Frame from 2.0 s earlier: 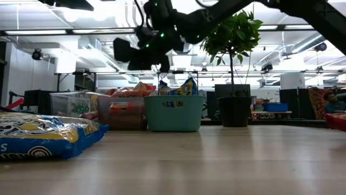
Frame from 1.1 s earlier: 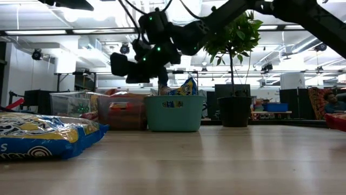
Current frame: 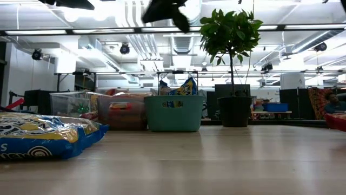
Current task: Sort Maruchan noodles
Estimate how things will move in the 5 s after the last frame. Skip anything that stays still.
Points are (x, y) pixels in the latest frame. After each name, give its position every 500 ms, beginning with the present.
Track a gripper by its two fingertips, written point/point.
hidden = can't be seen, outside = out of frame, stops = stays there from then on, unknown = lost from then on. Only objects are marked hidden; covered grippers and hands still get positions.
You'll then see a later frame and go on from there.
red Maruchan roast beef ramen packet: (343, 122) (340, 126) (337, 129) (325, 132) (277, 130) (230, 128) (192, 126) (192, 126) (188, 124) (180, 119) (177, 116)
robot's left gripper: (92, 8)/(94, 8) (93, 8)/(94, 8) (94, 7)/(95, 7) (95, 7)/(96, 7) (99, 5)/(100, 4) outside (147, 16)/(144, 16) (164, 95)/(161, 96) (159, 123)/(157, 124) (161, 125)/(160, 127) (163, 124)/(161, 126)
robot's right gripper: (138, 22)/(139, 23) (299, 55)/(299, 56) outside (322, 133)/(322, 133) (196, 33)/(196, 33) (226, 55)/(226, 56) (249, 101)/(250, 101) (233, 98)/(245, 112) (203, 107)/(222, 130) (173, 89)/(187, 118) (175, 99)/(181, 110)

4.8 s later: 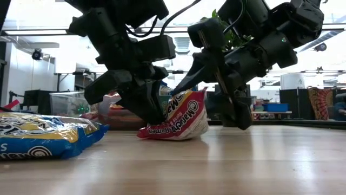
red Maruchan roast beef ramen packet: (180, 118) (174, 114) (178, 81) (189, 43) (184, 17) (170, 3) (170, 0) (169, 0) (163, 8) (154, 23) (126, 50)
robot's left gripper: (163, 125)/(161, 126) (158, 123)/(156, 125) (143, 82)/(141, 82) (138, 2)/outside outside outside outside outside outside outside (103, 45)/(105, 45)
robot's right gripper: (173, 95)/(183, 115) (179, 105)/(179, 106) (178, 61)/(178, 61) (191, 18)/(191, 18) outside outside outside outside outside outside outside

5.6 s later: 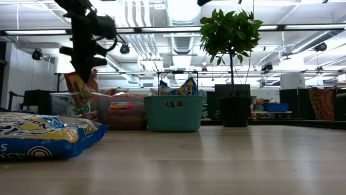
red Maruchan roast beef ramen packet: (83, 90) (82, 88) (82, 94) (81, 105) (81, 108) stops
blue Maruchan soy sauce ramen packet: (41, 135) (41, 135) (41, 135) (41, 135) (41, 135) (41, 135) (41, 135) (46, 135) (70, 129) (101, 126) (107, 126)
robot's left gripper: (82, 81)/(84, 81) (82, 81)/(83, 82) (79, 84)/(80, 85) (81, 100)/(82, 101) (81, 88)/(84, 92) (93, 76)/(96, 78) (88, 68)/(81, 63) (19, 117)/outside (28, 128)/(25, 127) (84, 84)/(84, 84) (89, 97)/(89, 97)
robot's right gripper: outside/(199, 3) (199, 11)/(200, 14) (208, 16)/(210, 19) (213, 16)/(215, 21) (211, 18)/(214, 22) (194, 28)/(197, 30) (188, 42)/(191, 42) (178, 35)/(181, 35) (176, 38)/(179, 38) (174, 37)/(177, 44) (185, 71)/(196, 85)

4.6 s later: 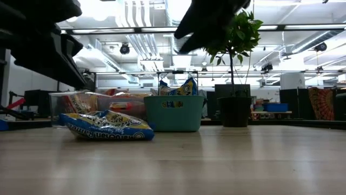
blue Maruchan soy sauce ramen packet: (107, 126) (107, 126) (106, 126) (105, 125) (104, 124) (104, 124) (103, 125) (107, 108) (112, 87) (133, 76) (165, 70)
robot's left gripper: (84, 84)/(84, 85) (91, 96)/(91, 96) (87, 113)/(86, 113) (81, 132)/(81, 132) (80, 136)/(80, 136) (81, 135)/(81, 135) (82, 134)/(82, 134) (83, 134)/(83, 134) (81, 114)/(81, 114) (91, 38)/(91, 38) (96, 2)/(96, 2)
robot's right gripper: (175, 37)/(178, 49) (179, 73)/(191, 88) (170, 69)/(180, 85) (131, 92)/(144, 107) (119, 92)/(134, 108) (119, 93)/(134, 110) (123, 117)/(139, 128) (106, 111)/(118, 120) (116, 92)/(117, 92) (138, 26)/(138, 26) (169, 50)/(169, 50)

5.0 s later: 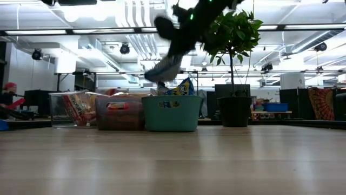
blue Maruchan soy sauce ramen packet: (165, 70) (172, 95) (172, 97) (172, 99) (171, 103) (171, 107) hidden hidden hidden hidden hidden
blue Maruchan soy sauce ramen packet: (0, 125) (0, 125) (0, 125) (0, 125) (0, 125) (0, 125) (0, 125) (20, 126) (45, 128) (67, 129) (84, 128)
robot's left gripper: (96, 2)/(96, 2) (96, 5)/(96, 5) (96, 5)/(96, 5) (96, 5)/(96, 5) (96, 6)/(96, 6) (96, 6)/(96, 6) (96, 7)/(96, 7) (25, 74)/(25, 74) outside (70, 91)/(70, 91) (72, 111)/(72, 111)
robot's right gripper: (169, 50)/(169, 50) (177, 84)/(177, 84) (178, 83)/(185, 83) (176, 72)/(177, 72) (171, 107)/(171, 107) (168, 95)/(168, 95) (170, 60)/(170, 60) (190, 63)/(190, 63) (190, 60)/(190, 60) (185, 55)/(185, 55) (224, 83)/(224, 83)

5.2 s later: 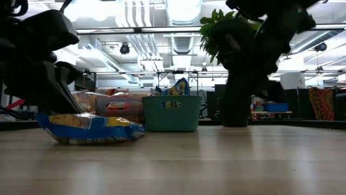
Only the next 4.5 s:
blue Maruchan soy sauce ramen packet: (90, 128) (90, 129) (92, 129) (97, 127) (101, 120) (104, 114) (123, 107) (151, 99) (169, 96) (170, 97)
robot's left gripper: (76, 114)/(76, 114) (77, 120)/(77, 120) (78, 124)/(78, 124) (81, 141)/(81, 141) (84, 137)/(84, 137) (84, 133)/(84, 133) (75, 64)/(75, 64) (93, 15)/(93, 15) (103, 19)/(103, 19) (122, 40)/(122, 40)
robot's right gripper: (226, 105)/(226, 105) (205, 93)/(214, 105) (173, 97)/(187, 122) (138, 97)/(155, 124) (102, 112)/(123, 132) (105, 115)/(110, 119) (114, 56)/(115, 56) (163, 47)/(163, 47) (176, 87)/(176, 87) (177, 85)/(182, 86)

